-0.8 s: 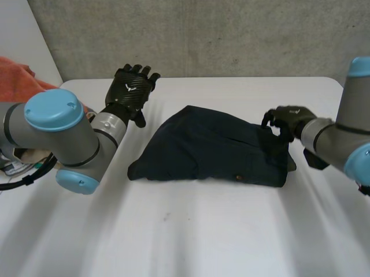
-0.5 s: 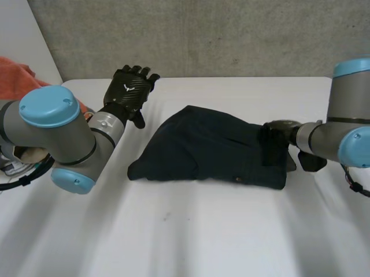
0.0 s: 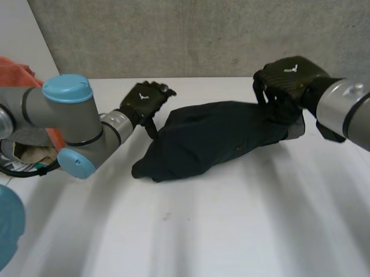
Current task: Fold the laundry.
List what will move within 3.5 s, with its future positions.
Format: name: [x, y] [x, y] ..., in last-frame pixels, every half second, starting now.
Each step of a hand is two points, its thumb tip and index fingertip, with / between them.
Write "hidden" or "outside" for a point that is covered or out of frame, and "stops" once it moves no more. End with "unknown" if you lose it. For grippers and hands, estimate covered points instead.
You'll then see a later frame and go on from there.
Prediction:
dark navy shorts: [213, 137] [219, 129] [201, 120] [198, 131] [198, 134] [199, 92] [201, 40] [202, 9]
left robot hand: [155, 137]/[175, 93] [157, 92]/[164, 83] [148, 136]/[155, 120] [132, 171]/[142, 144] [130, 172]/[139, 150] outside outside outside
right robot hand: [274, 118]/[262, 106] [277, 114]/[270, 104] [264, 124]/[256, 111] [265, 160]/[257, 138] [261, 164]/[252, 146] outside outside outside

